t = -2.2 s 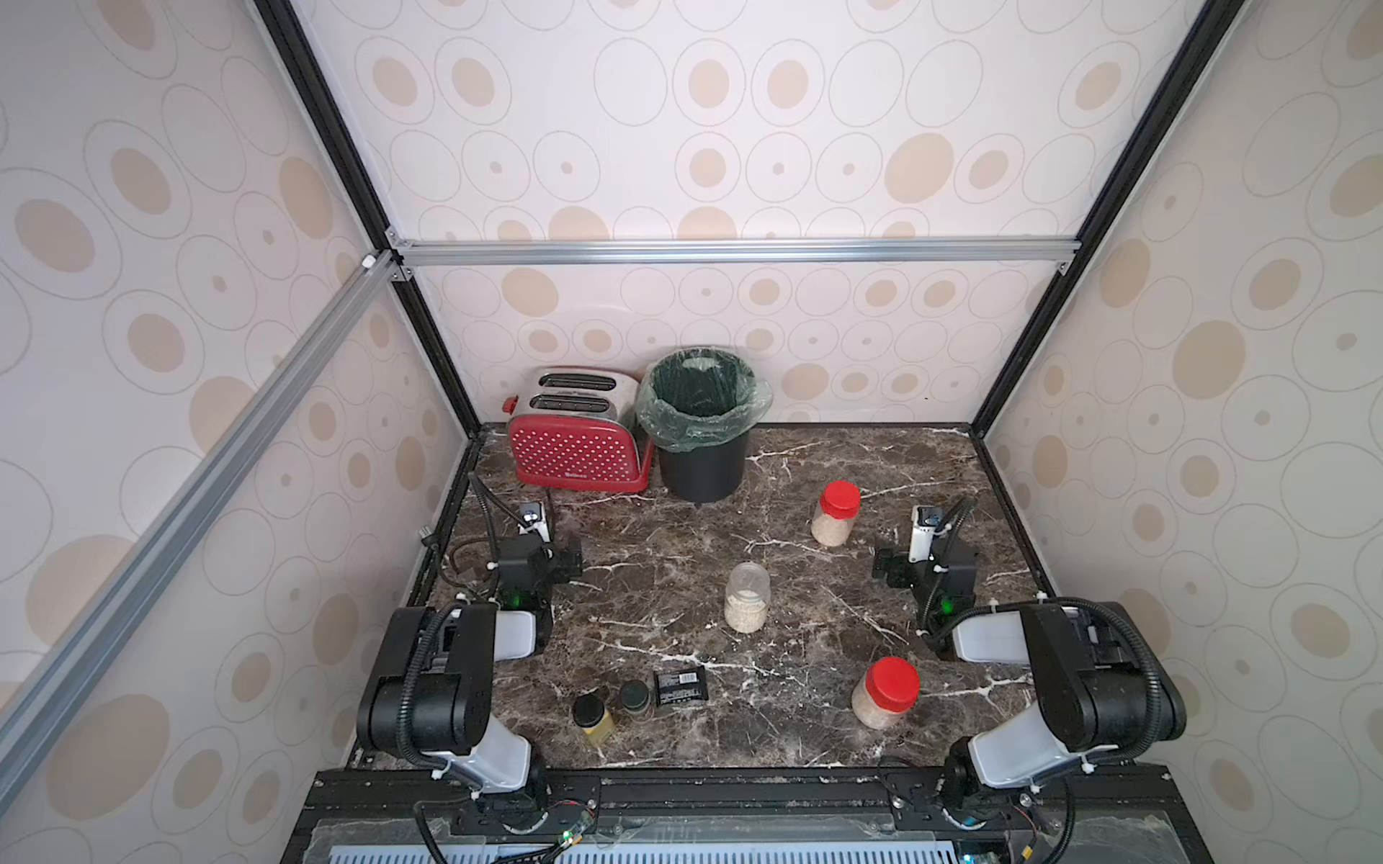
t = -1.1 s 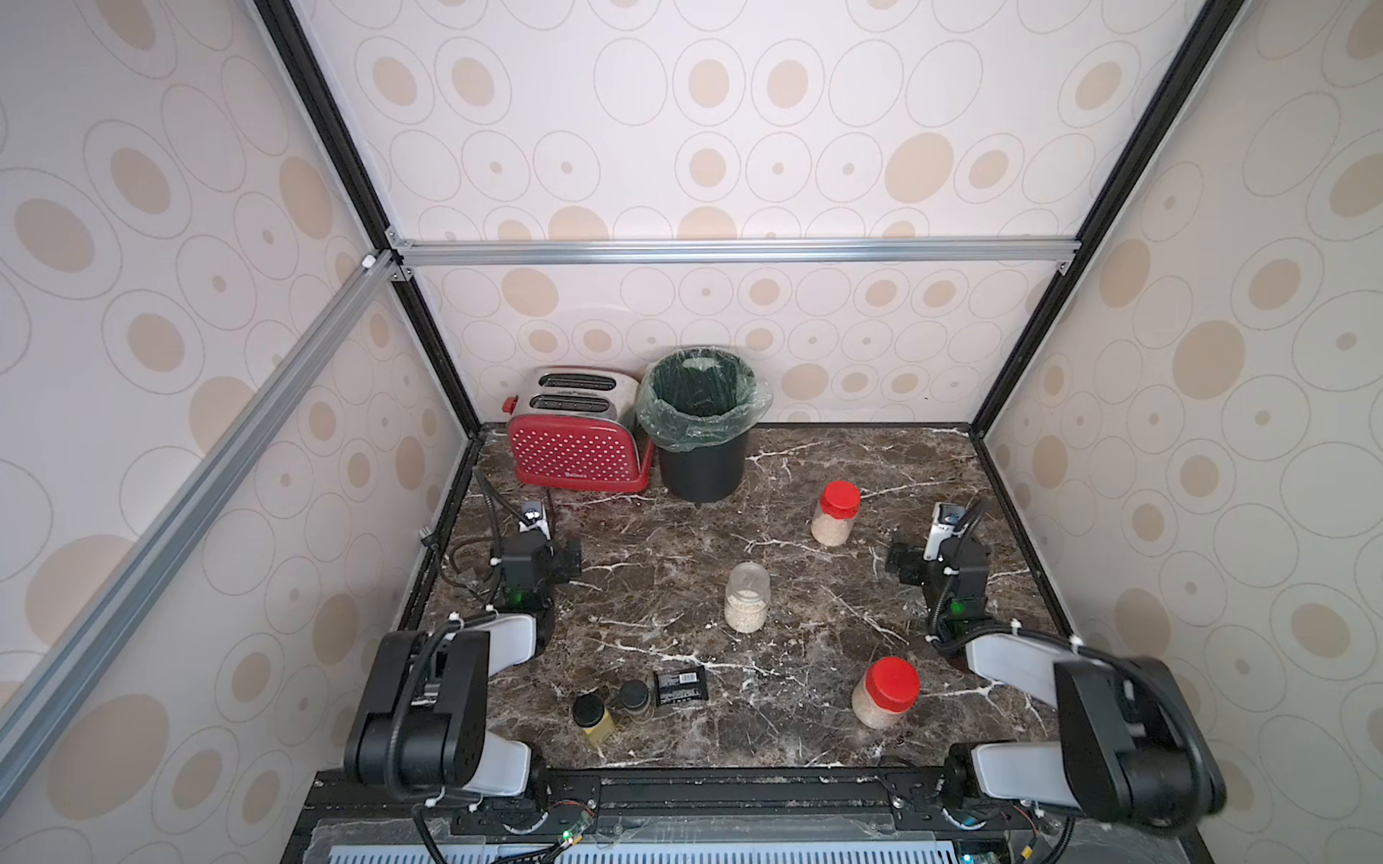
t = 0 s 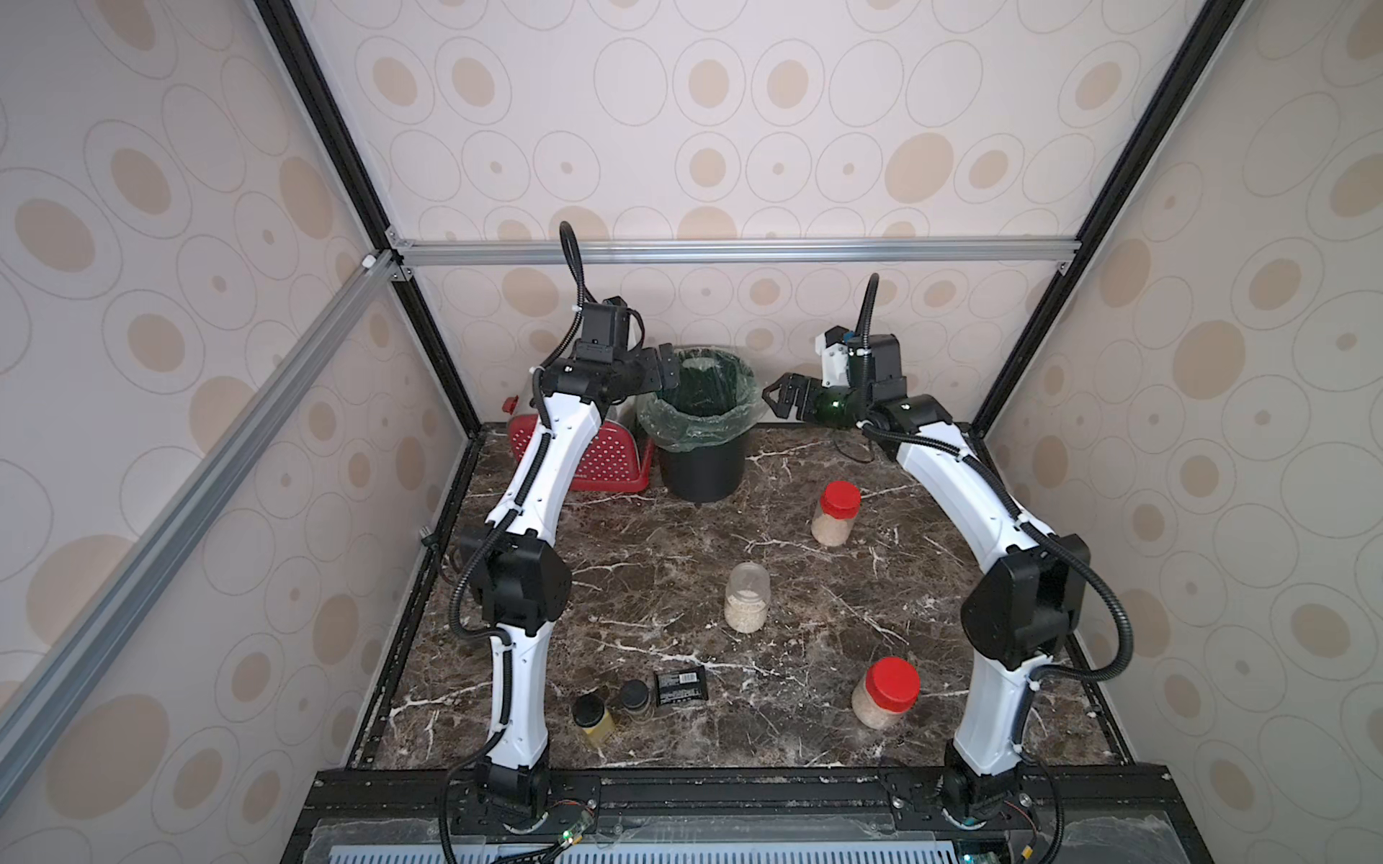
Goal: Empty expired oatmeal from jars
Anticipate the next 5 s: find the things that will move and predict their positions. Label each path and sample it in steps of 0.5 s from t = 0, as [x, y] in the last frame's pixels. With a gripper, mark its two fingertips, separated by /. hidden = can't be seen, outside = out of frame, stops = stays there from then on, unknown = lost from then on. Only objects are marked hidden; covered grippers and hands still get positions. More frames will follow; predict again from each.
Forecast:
black bin with green liner: [702, 423] [707, 425] [711, 427] [717, 430] [720, 432] [720, 432] [720, 432] [720, 434] [723, 445] [720, 465] [720, 469]
robot's left gripper: [625, 375]/[675, 363] [648, 381]/[692, 369] [664, 382]/[705, 370] [674, 393]/[713, 379] [674, 406]/[712, 390] [663, 394]/[706, 383] [671, 370]/[713, 361] [685, 375]/[721, 365] [690, 389]/[726, 378] [682, 412]/[718, 400] [661, 413]/[705, 403]
robot's right gripper: [764, 393]/[807, 403] [739, 376]/[777, 389] [735, 381]/[772, 393] [733, 395]/[768, 406] [737, 397]/[771, 409] [743, 400]/[780, 412] [756, 364]/[789, 380] [745, 375]/[771, 393] [741, 386]/[763, 402] [731, 403]/[755, 418] [743, 395]/[776, 409]

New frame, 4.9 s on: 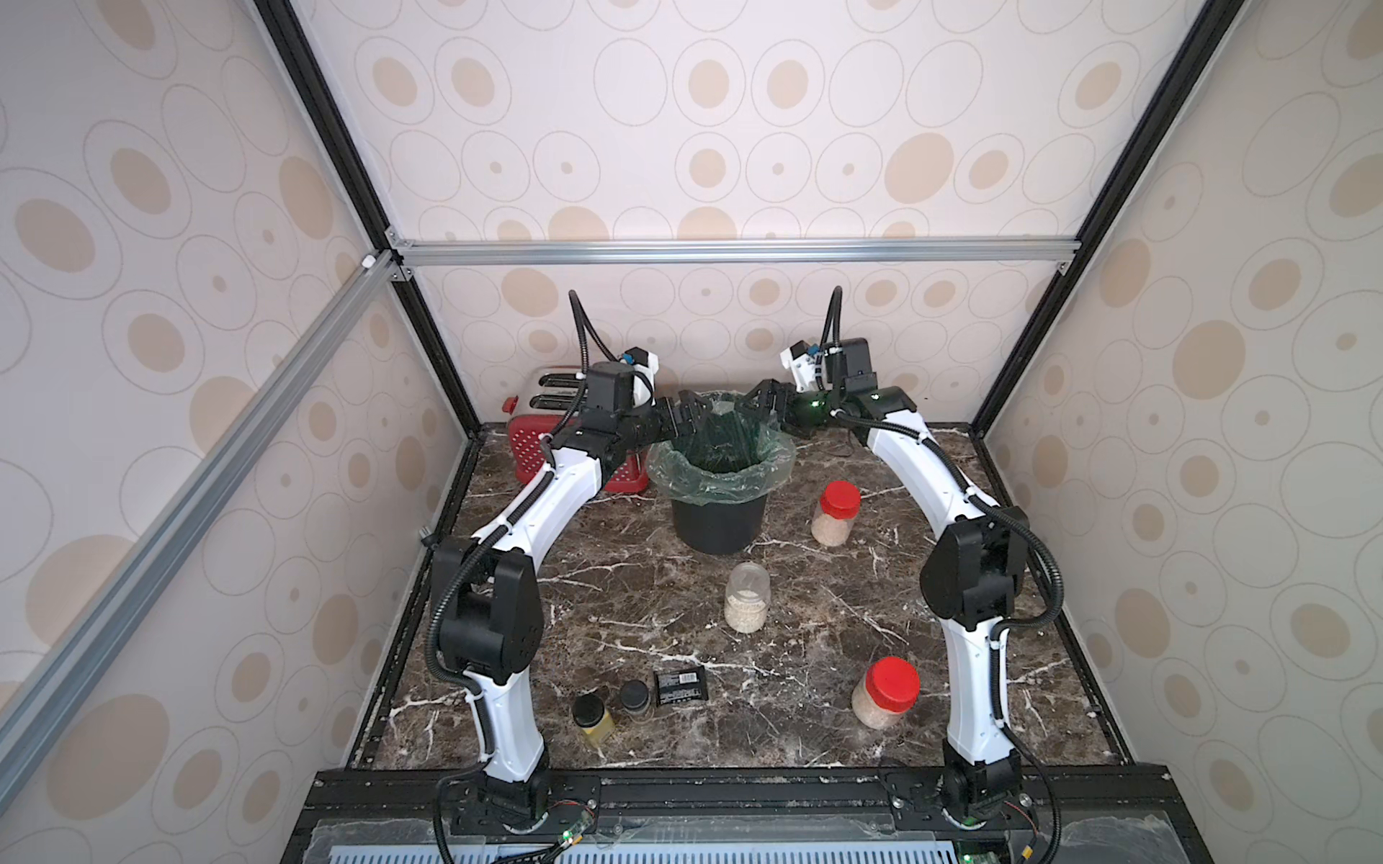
clear glass oatmeal jar: [746, 598] [746, 598] [746, 598] [746, 598] [746, 598] [746, 598] [748, 598] [759, 595] [769, 590] [765, 579] [760, 567]
clear jar lid: [748, 577] [748, 577] [748, 577] [748, 577] [748, 577] [748, 577] [751, 576] [769, 574] [784, 570] [782, 558] [778, 546]
robot's left gripper: [670, 417]/[711, 405] [639, 442]/[690, 435] [670, 525]/[721, 529] [674, 535]/[723, 539] [672, 535]/[721, 539] [665, 530]/[715, 534] [658, 530]/[709, 535] [675, 535]/[726, 555] [708, 539]/[754, 575] [717, 526]/[760, 568] [730, 541]/[768, 588]
robot's right gripper: [736, 405]/[768, 420] [769, 419]/[816, 421] [753, 549]/[803, 530] [722, 580]/[769, 551] [725, 590]/[772, 558] [724, 602]/[769, 572] [730, 599]/[764, 577] [749, 589]/[786, 572] [757, 583]/[791, 571] [761, 573]/[794, 565] [753, 545]/[783, 538]

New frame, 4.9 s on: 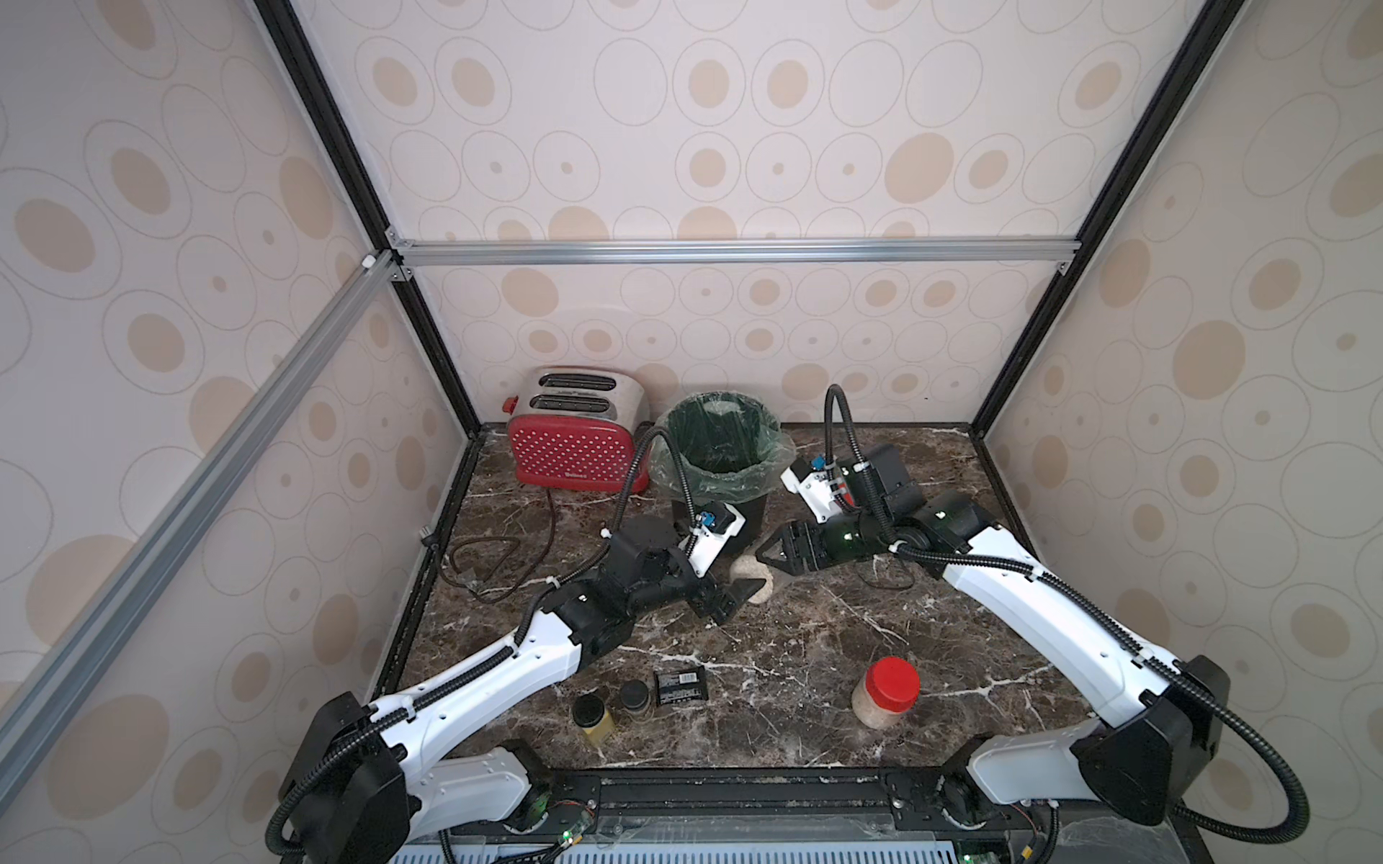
clear glass oatmeal jar: [763, 570] [748, 553] [742, 551] [739, 548] stops
clear jar lid: [780, 549] [769, 533] [765, 529] [762, 524] [760, 521] stops
robot's right gripper: [759, 556]/[790, 548] [744, 537]/[771, 530] [741, 539]/[768, 533] [748, 537]/[783, 530] [748, 523]/[778, 519] [748, 522]/[767, 518] [752, 540]/[762, 511] [759, 521]/[788, 511] [753, 512]/[777, 508] [751, 514]/[768, 504] [759, 507]/[779, 486]

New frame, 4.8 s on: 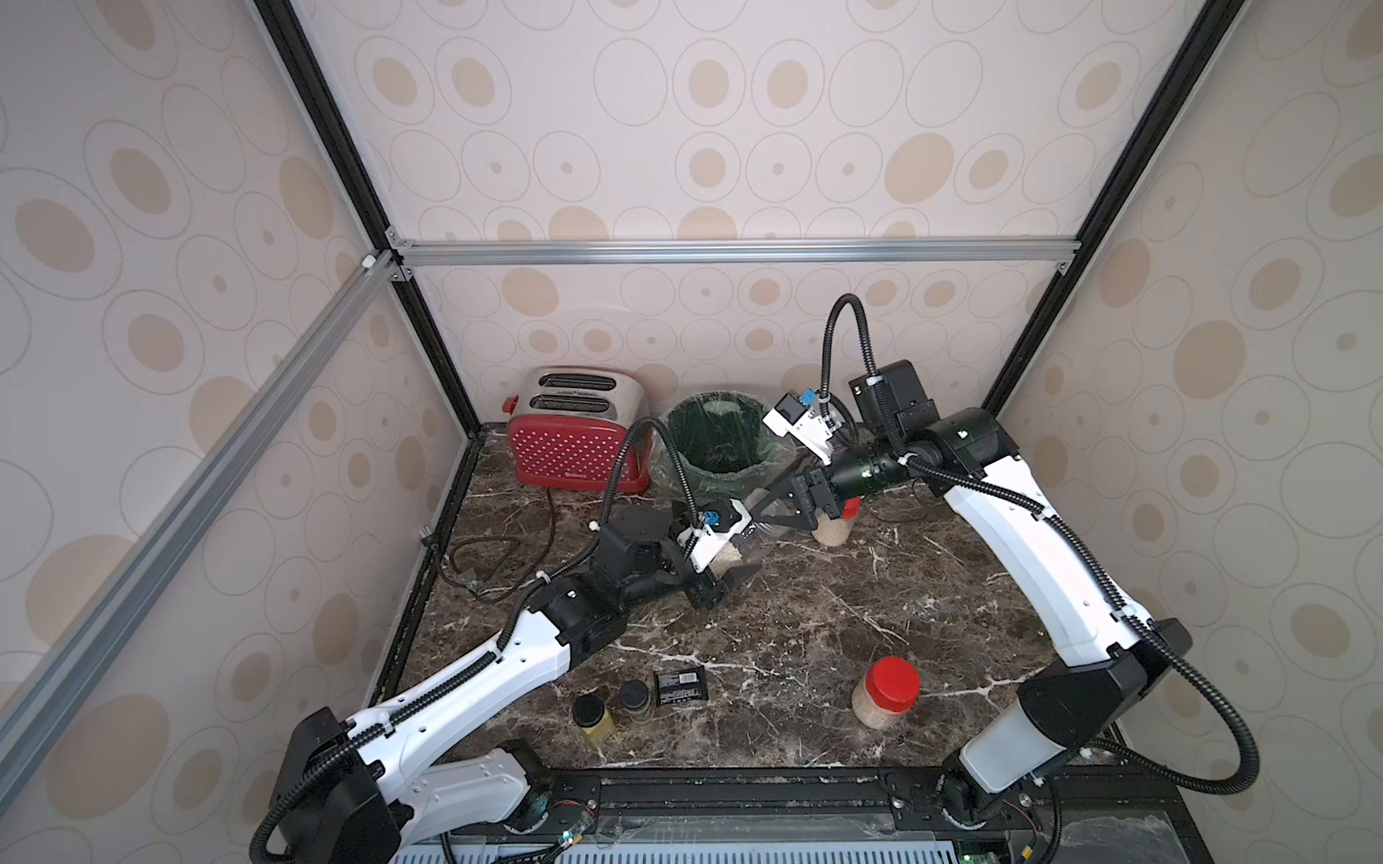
robot's right gripper: [753, 515]/[767, 494] [769, 508]/[795, 491] [747, 514]/[771, 501] [746, 516]/[759, 501] [748, 515]/[761, 488] [764, 485]/[801, 493] [733, 487]/[775, 499] [734, 503]/[773, 509] [736, 506]/[764, 508] [737, 517]/[752, 497] [747, 519]/[759, 488]

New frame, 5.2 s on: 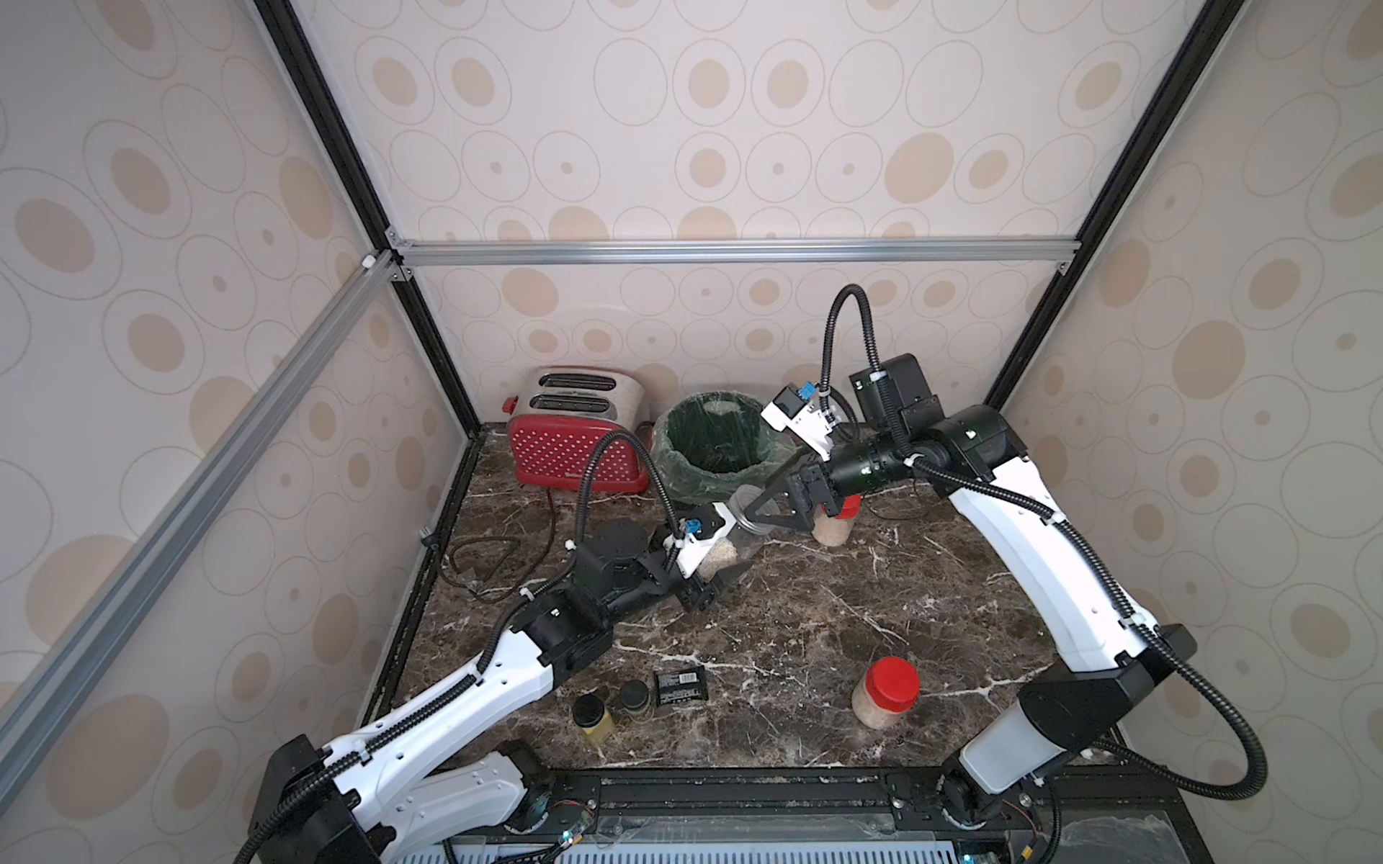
robot's right gripper: [747, 513]/[767, 487] [745, 492]/[786, 489] [732, 502]/[777, 496] [735, 510]/[763, 501] [748, 534]/[749, 498] [745, 532]/[748, 482] [752, 484]/[794, 468] [724, 503]/[766, 492] [727, 514]/[759, 504] [735, 526]/[752, 500] [749, 548]/[745, 505]

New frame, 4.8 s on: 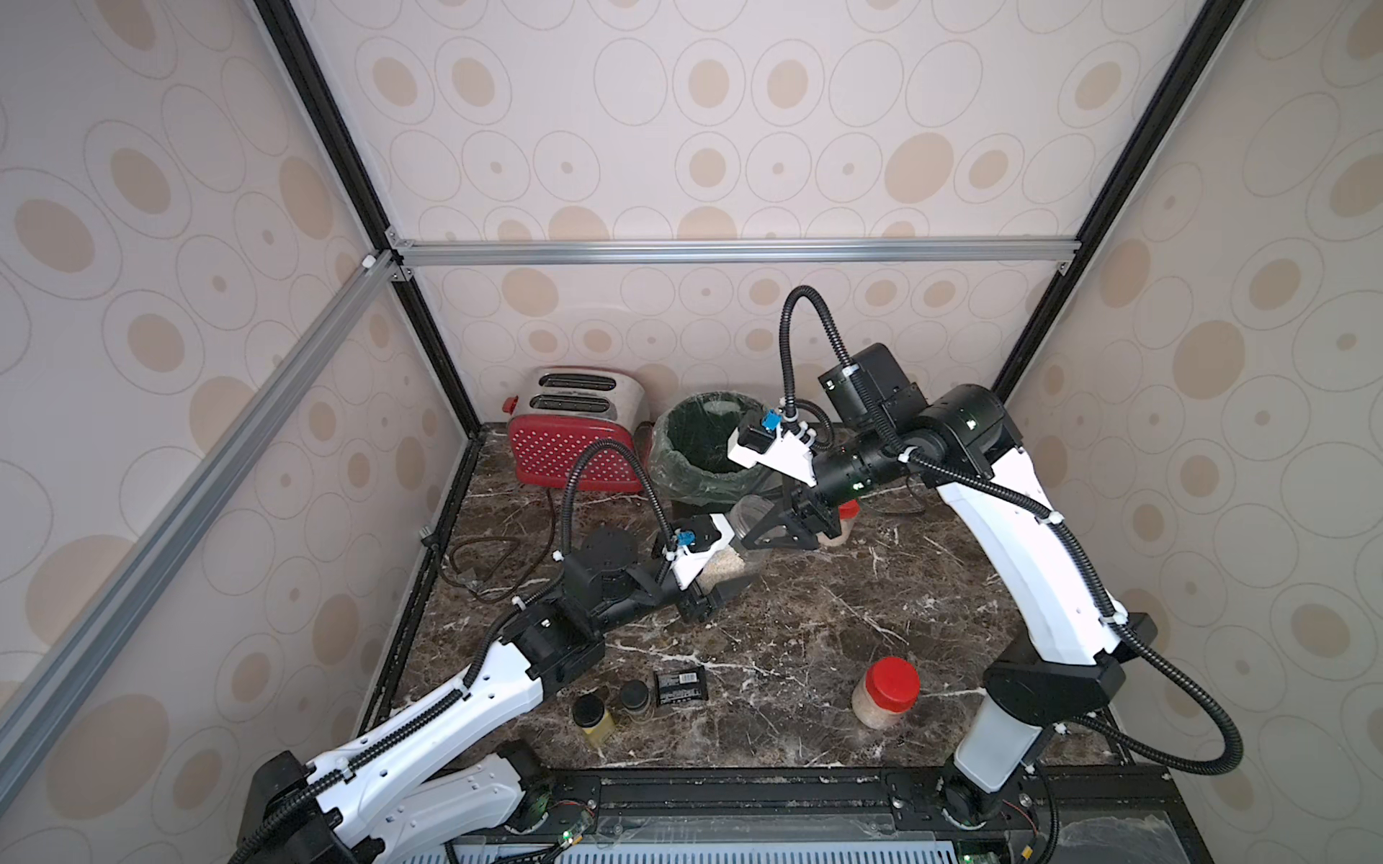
clear jar lid: [756, 518] [756, 517] [757, 515] [761, 512] [760, 512] [758, 514] [765, 518] [778, 512] [794, 553] [799, 581] [802, 583]
robot's right gripper: [745, 544]/[745, 504] [750, 554]/[747, 490] [745, 482]/[790, 454] [733, 503]/[780, 490] [734, 511]/[773, 500] [735, 517]/[756, 497] [757, 545]/[752, 500] [762, 534]/[756, 486] [787, 540]/[815, 520] [779, 590]/[810, 582] [778, 593]/[822, 587]

